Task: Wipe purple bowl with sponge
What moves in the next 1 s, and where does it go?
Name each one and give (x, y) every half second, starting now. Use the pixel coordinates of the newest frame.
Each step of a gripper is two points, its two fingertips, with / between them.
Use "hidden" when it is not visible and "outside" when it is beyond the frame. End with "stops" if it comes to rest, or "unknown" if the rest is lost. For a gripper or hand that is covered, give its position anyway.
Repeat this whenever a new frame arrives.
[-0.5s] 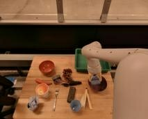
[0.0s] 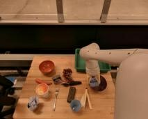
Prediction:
blue sponge: (94, 82) (104, 85) (102, 81)
robot's right gripper: (94, 82)/(97, 82) (105, 86)/(108, 86) (103, 81)/(106, 81)

